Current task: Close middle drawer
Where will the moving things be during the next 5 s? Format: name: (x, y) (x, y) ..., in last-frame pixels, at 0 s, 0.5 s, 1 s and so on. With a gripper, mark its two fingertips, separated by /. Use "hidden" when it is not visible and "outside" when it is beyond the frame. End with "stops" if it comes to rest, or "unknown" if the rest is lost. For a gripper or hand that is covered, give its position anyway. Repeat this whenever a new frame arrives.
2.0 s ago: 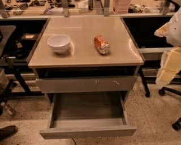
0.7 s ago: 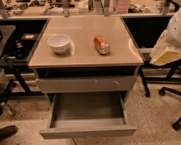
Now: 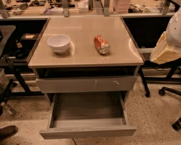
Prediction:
robot gripper: (151, 60)/(151, 57) (151, 64)/(151, 61) (149, 84)/(149, 81) (144, 104)/(144, 102) (139, 116)/(139, 113) (134, 128)/(134, 125) (129, 137)/(130, 134) (127, 139)/(127, 136) (124, 141)/(125, 138) (123, 142)/(123, 139) (118, 142)/(119, 140)

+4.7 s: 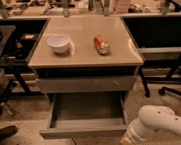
gray drawer: (88, 113) (88, 113) (88, 113) (88, 112) (88, 112) (88, 111) (88, 111) (88, 111) (88, 107) (88, 104) (88, 104)
robot gripper: (121, 142)/(122, 140) (117, 143)/(118, 140) (115, 141)/(115, 139) (113, 138)/(114, 137) (112, 136)/(113, 134) (111, 134)/(112, 132) (111, 134)/(112, 132) (110, 136)/(113, 131) (107, 142)/(117, 126) (107, 143)/(118, 124) (108, 138)/(115, 127)

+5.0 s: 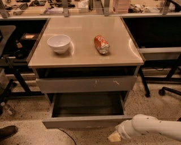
gray drawer: (88, 104) (88, 104) (88, 104) (88, 104) (88, 104) (88, 103) (88, 103) (88, 103) (88, 101) (87, 97) (87, 95)
robot gripper: (108, 138)/(115, 127) (108, 134)/(112, 128) (108, 130)/(109, 128) (106, 128)/(106, 126) (104, 127)/(105, 125) (102, 125)/(103, 123) (102, 125)/(102, 123) (101, 125)/(103, 122) (100, 129)/(104, 120) (99, 133)/(107, 116) (100, 130)/(105, 118)

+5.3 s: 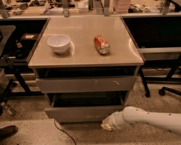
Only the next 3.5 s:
robot gripper: (101, 125)/(103, 122) (100, 122)/(101, 120) (98, 119)/(99, 117) (97, 116)/(98, 114) (95, 113)/(96, 111) (95, 112)/(96, 111) (95, 112)/(96, 111) (93, 118)/(97, 109)

